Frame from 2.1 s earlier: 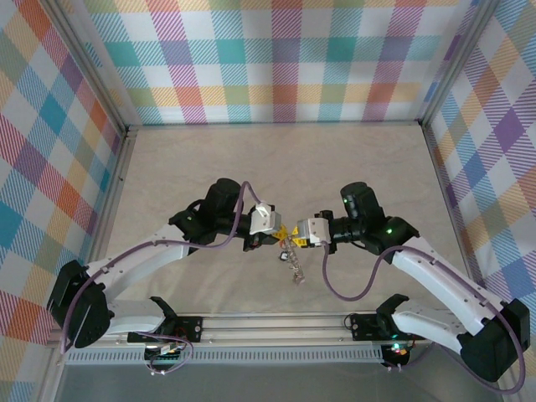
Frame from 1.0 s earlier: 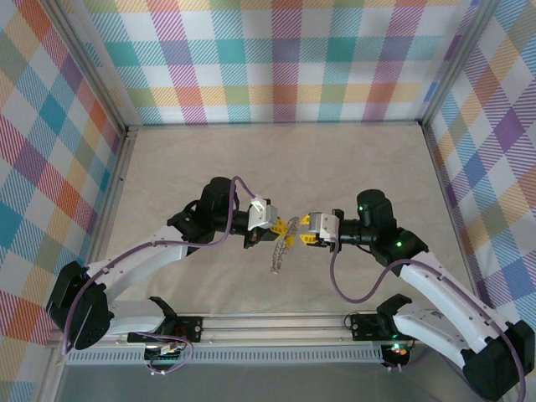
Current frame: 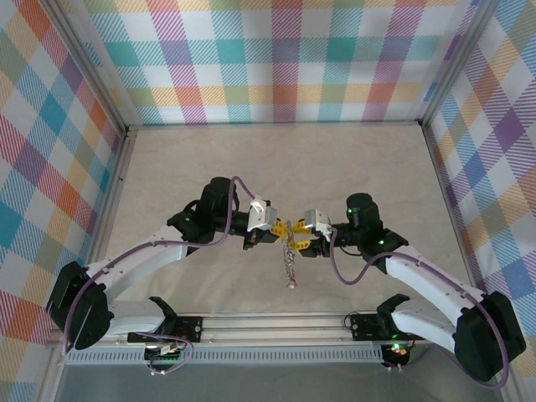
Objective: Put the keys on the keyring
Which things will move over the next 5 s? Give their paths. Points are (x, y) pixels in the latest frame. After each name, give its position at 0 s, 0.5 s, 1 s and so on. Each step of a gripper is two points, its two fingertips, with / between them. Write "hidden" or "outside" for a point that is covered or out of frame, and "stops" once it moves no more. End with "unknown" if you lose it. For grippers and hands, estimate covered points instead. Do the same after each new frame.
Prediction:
large metal keyring with tagged keys: (289, 250) (289, 249) (289, 249) (291, 248) (298, 246) (292, 243) (288, 237) (285, 231) (282, 234) (280, 237) (280, 241)
key with yellow tag: (292, 242) (294, 240) (295, 237) (297, 234) (298, 227) (298, 225) (297, 220) (296, 216) (293, 217) (289, 218) (288, 219)
robot's left gripper: (287, 233)/(287, 233) (287, 233)/(287, 233) (287, 233)/(287, 233) (286, 234)/(286, 234) (288, 229)/(288, 229) (281, 213)/(283, 222) (225, 182)/(251, 196) (257, 189)/(267, 212) (277, 217)/(277, 237) (280, 221)/(279, 234) (281, 220)/(280, 231)
robot's right gripper: (291, 245)/(291, 233) (290, 246)/(290, 241) (291, 243)/(291, 242) (297, 234)/(297, 233) (299, 225)/(299, 225) (302, 220)/(302, 220) (300, 205)/(300, 205) (297, 209)/(297, 208) (290, 215)/(290, 215) (287, 218)/(287, 217) (286, 219)/(286, 219)

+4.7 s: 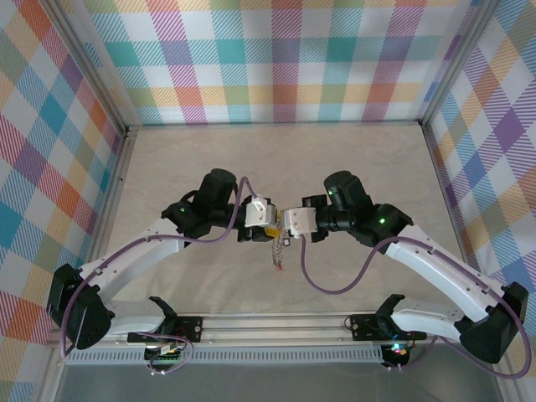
robot's right gripper: (287, 219)/(287, 218) (286, 220)/(286, 219) (286, 220)/(286, 220) (287, 222)/(287, 221) (287, 222)/(287, 222) (287, 223)/(287, 222) stops

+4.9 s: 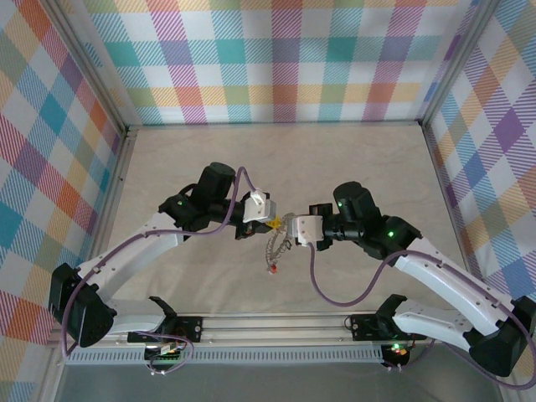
large metal keyring with tagged keys: (281, 240) (280, 242) (280, 244) (278, 245) (280, 243) (282, 240) (285, 235) (277, 227) (262, 219) (232, 223) (250, 209)
key with yellow tag: (295, 224) (295, 225) (295, 226) (295, 226) (294, 222) (293, 216) (292, 210) (280, 200) (259, 193) (236, 203) (252, 189)
robot's left gripper: (279, 223)/(278, 224) (278, 226)/(278, 226) (277, 228)/(277, 228) (278, 230)/(278, 230) (280, 228)/(280, 228) (281, 221)/(280, 230) (263, 206)/(268, 227) (179, 192)/(210, 197) (151, 203)/(184, 196) (138, 209)/(170, 197) (143, 209)/(174, 198)
robot's right gripper: (291, 225)/(291, 225) (290, 225)/(290, 225) (294, 225)/(294, 225) (293, 226)/(293, 226) (290, 222)/(290, 222) (289, 218)/(289, 217) (294, 207)/(294, 207) (287, 190)/(287, 190) (262, 192)/(262, 192) (239, 202)/(239, 202) (256, 189)/(256, 188)

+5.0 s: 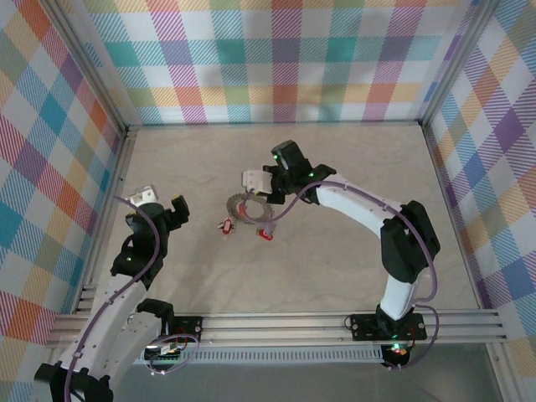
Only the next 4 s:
large metal keyring with tagged keys: (250, 209) (267, 202) (285, 205) stops
key with yellow tag: (252, 189) (283, 183) (314, 200) stops
robot's left gripper: (143, 209)/(174, 198) (151, 209)/(182, 200) (163, 199)/(194, 195) (169, 198)/(200, 197) (172, 198)/(202, 199) (177, 202)/(205, 205) (176, 202)/(204, 203) stops
robot's right gripper: (256, 188)/(256, 188) (286, 180)/(286, 180) (315, 200)/(316, 198) (327, 204)/(334, 191) (335, 197)/(363, 177) (350, 206)/(379, 201) (352, 190)/(380, 189) stops

